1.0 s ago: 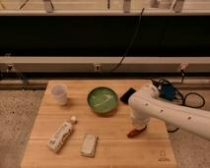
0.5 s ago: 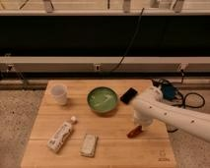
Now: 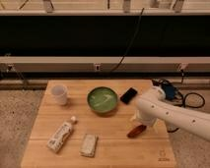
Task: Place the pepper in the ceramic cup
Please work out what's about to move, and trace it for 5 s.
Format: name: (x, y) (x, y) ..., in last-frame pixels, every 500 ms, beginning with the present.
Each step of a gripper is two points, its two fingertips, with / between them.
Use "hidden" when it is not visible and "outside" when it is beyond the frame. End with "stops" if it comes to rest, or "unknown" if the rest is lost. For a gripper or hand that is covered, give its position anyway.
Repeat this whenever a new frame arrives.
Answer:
dark red pepper: (137, 131) (137, 131) (138, 133) (139, 136) (137, 136) (130, 128) (122, 119) (113, 110) (103, 105) (97, 103) (92, 101)
robot's right gripper: (153, 134)/(131, 123) (155, 136)/(133, 125) (152, 136)/(136, 128) (144, 134)/(142, 133) (142, 133)/(141, 132) (137, 126)/(136, 125) (127, 114)/(126, 113) (118, 106)/(117, 106) (107, 101)/(106, 100) (98, 97)/(97, 96) (88, 94)/(87, 94)

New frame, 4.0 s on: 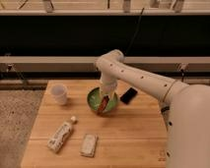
dark red pepper: (103, 105) (97, 103) (92, 101) (86, 99) (80, 97) (75, 95) (69, 93) (63, 91) (60, 90) (60, 84) (60, 81)
robot's right gripper: (107, 101)/(106, 100) (98, 97)/(97, 96) (88, 94)/(87, 94) (82, 91)/(81, 91) (73, 89)/(72, 89) (65, 87)/(63, 87) (62, 86)/(61, 86) (61, 86)/(60, 86) (61, 86)/(60, 86) (61, 81)/(60, 81) (61, 77)/(59, 77)

